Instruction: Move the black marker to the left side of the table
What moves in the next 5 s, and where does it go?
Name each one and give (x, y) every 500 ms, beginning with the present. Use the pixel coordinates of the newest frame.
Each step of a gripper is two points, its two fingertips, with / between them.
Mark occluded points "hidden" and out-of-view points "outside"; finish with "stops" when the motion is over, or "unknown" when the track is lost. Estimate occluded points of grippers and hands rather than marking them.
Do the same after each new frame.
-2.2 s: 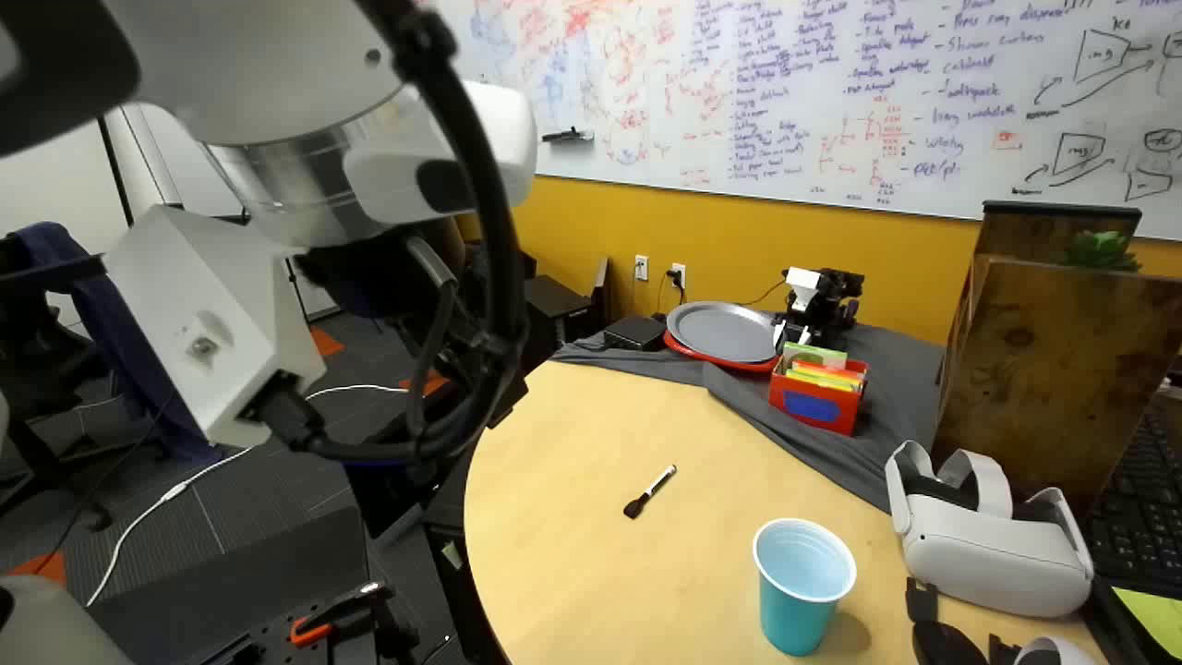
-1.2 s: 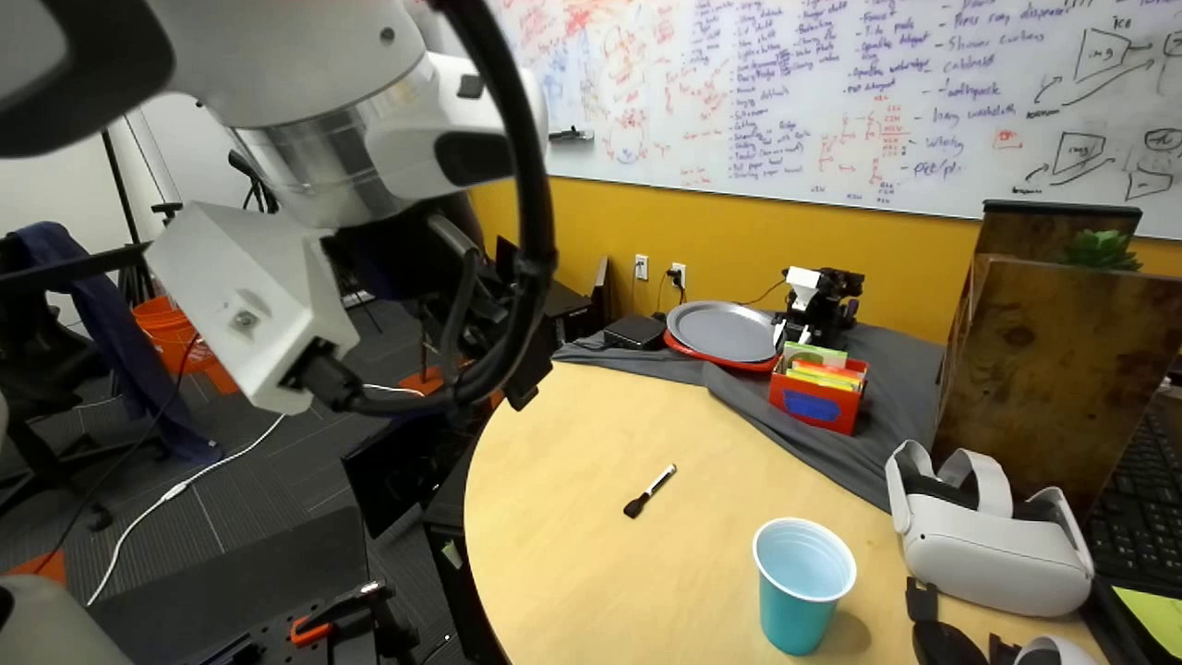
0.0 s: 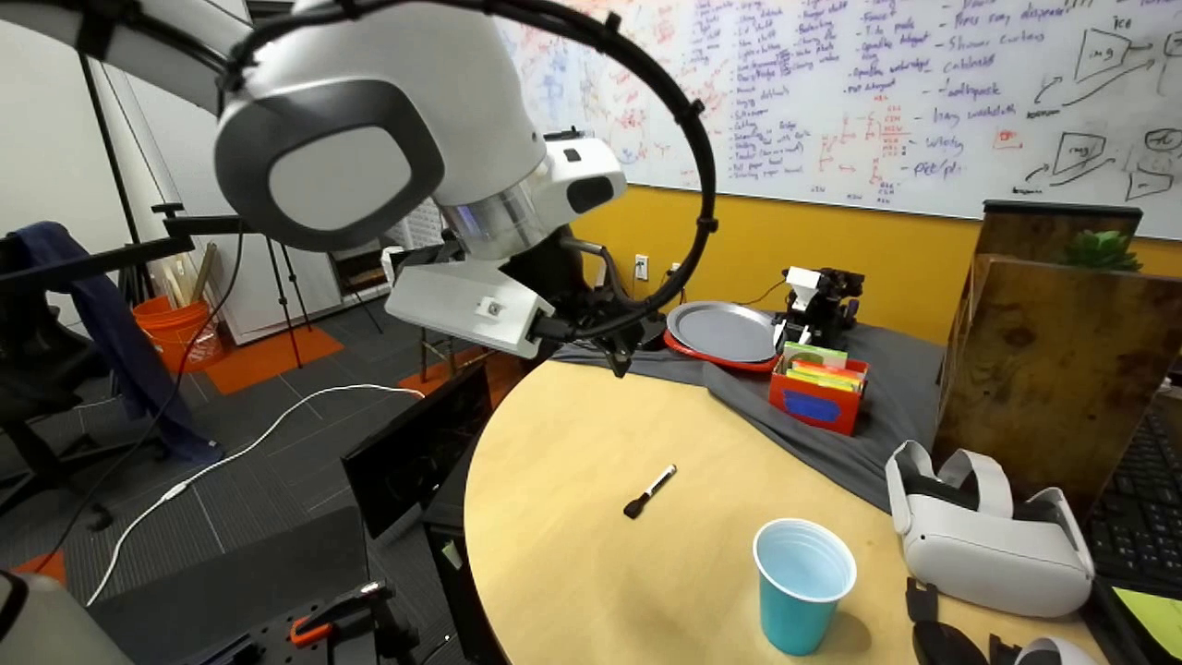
gripper: (623, 367)/(553, 349) (649, 379)/(582, 367) (653, 371)/(590, 363) (654, 373)/(591, 364) (655, 388)/(596, 370) (658, 408)/(601, 386) (678, 428)/(622, 405) (667, 448)/(613, 423) (655, 469)/(604, 442) (664, 474)/(614, 446) (677, 479)/(628, 450)

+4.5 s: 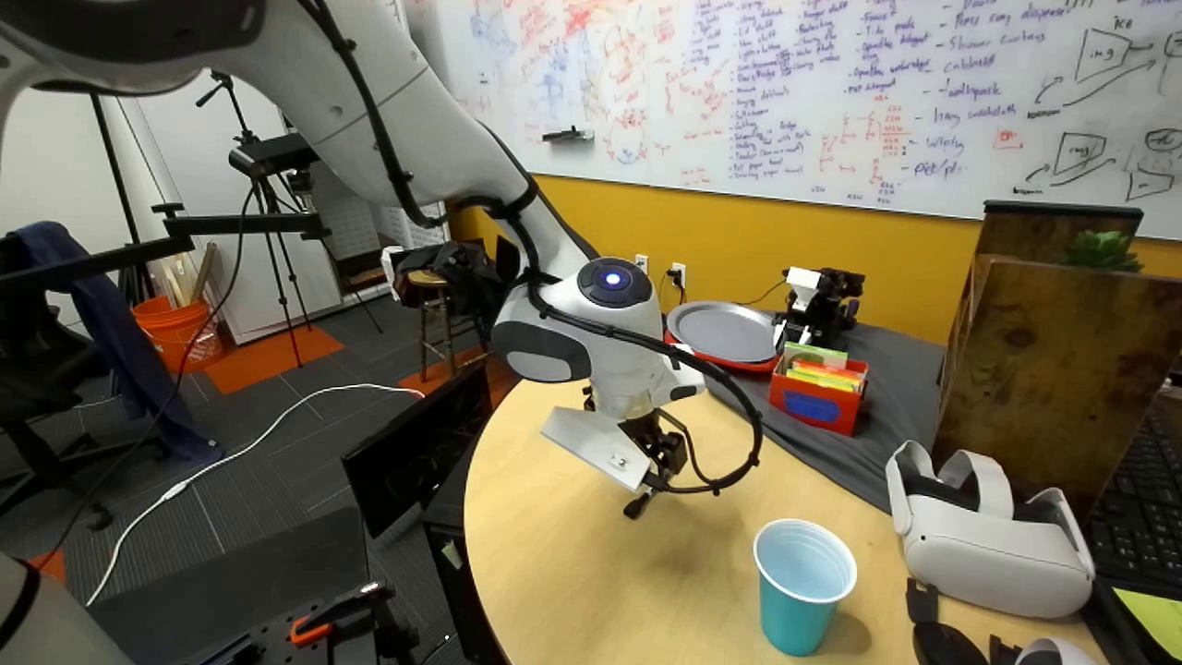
gripper: (663, 473)/(613, 446) (676, 478)/(628, 450) (679, 485)/(631, 457) (683, 489)/(635, 460) (682, 490)/(635, 461) (680, 492)/(640, 467) (679, 492)/(646, 471) (675, 493)/(644, 473) (672, 497)/(642, 476) (662, 488)/(656, 484) (664, 485)/(659, 481)

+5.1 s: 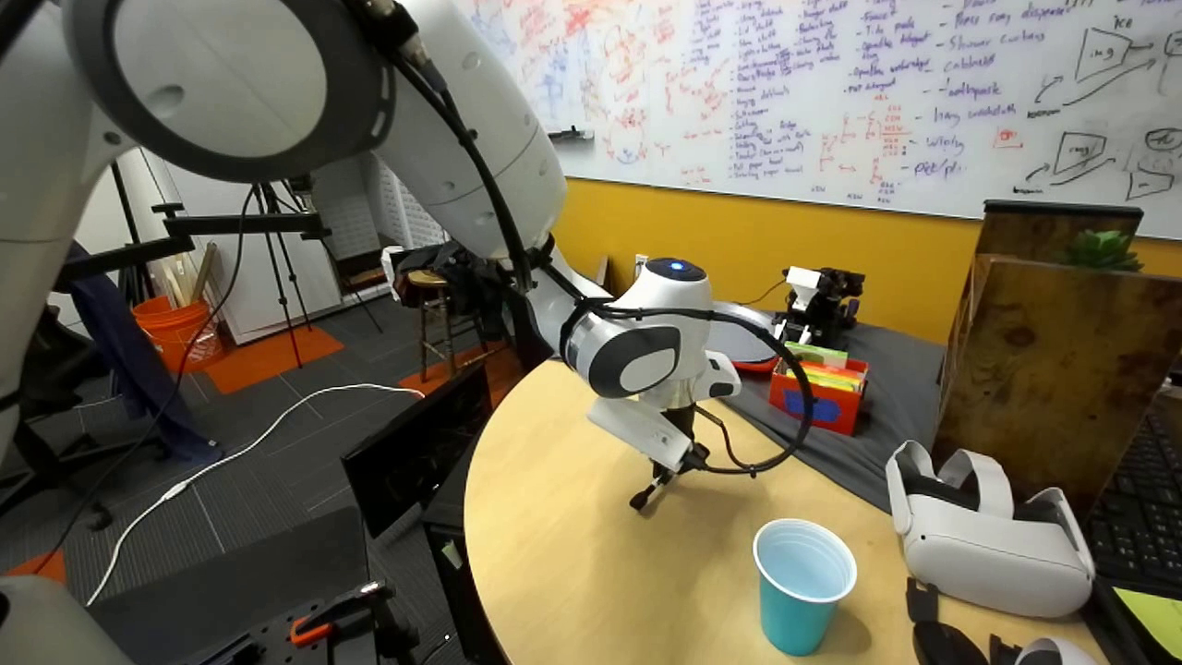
black marker: (654, 484) (664, 461) (656, 430) (630, 412) (609, 406) (603, 406) (597, 407) (601, 412) (605, 417) stops
gripper: (667, 480)/(661, 477) (678, 454)/(672, 452) (668, 423)/(662, 422) (640, 404)/(633, 404) (616, 402)/(610, 402) (599, 406)/(593, 406) (595, 404)/(590, 404) (596, 402)/(592, 403) (602, 395)/(596, 397) (613, 390)/(585, 399) (635, 373)/(595, 386)

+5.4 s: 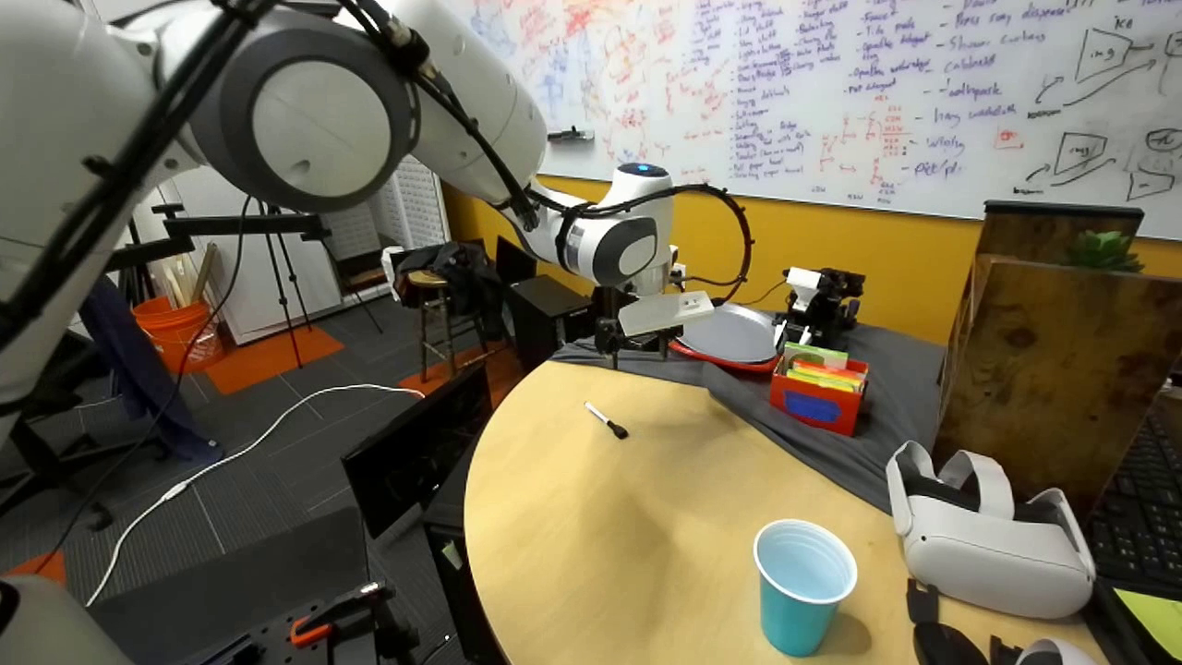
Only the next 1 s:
gripper: (662, 355)/(617, 367) (691, 346)/(641, 356) (699, 349)/(645, 357)

